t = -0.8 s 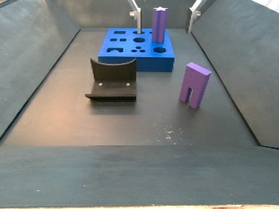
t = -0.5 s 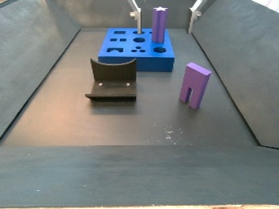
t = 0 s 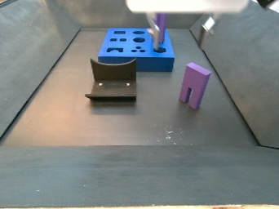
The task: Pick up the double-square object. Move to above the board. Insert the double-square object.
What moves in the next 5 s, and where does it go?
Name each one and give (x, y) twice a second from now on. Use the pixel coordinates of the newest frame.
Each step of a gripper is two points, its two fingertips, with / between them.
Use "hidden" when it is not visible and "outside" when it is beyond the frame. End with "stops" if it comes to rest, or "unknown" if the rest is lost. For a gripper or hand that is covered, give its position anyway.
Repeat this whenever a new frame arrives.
purple double-square block: (195, 85) (195, 85) (196, 85) (197, 85) (197, 83) (202, 74) (211, 58) (223, 39) (236, 13) (236, 3) hidden
gripper: (161, 50)/(199, 50) (184, 79)/(217, 76) (190, 85)/(205, 83) (192, 84)/(206, 82) (189, 82)/(203, 80) (197, 75)/(212, 73) (206, 57)/(222, 55) (218, 32)/(236, 31) (232, 3)/(252, 2) outside outside

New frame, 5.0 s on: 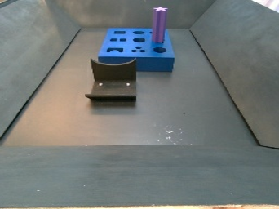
purple double-square block: hidden hidden hidden hidden hidden hidden hidden (139, 3) (133, 12) (126, 22) (121, 23)
gripper: outside outside outside outside outside outside outside outside (128, 7)/(129, 11) (121, 18)/(120, 22) (117, 17)/(115, 21)

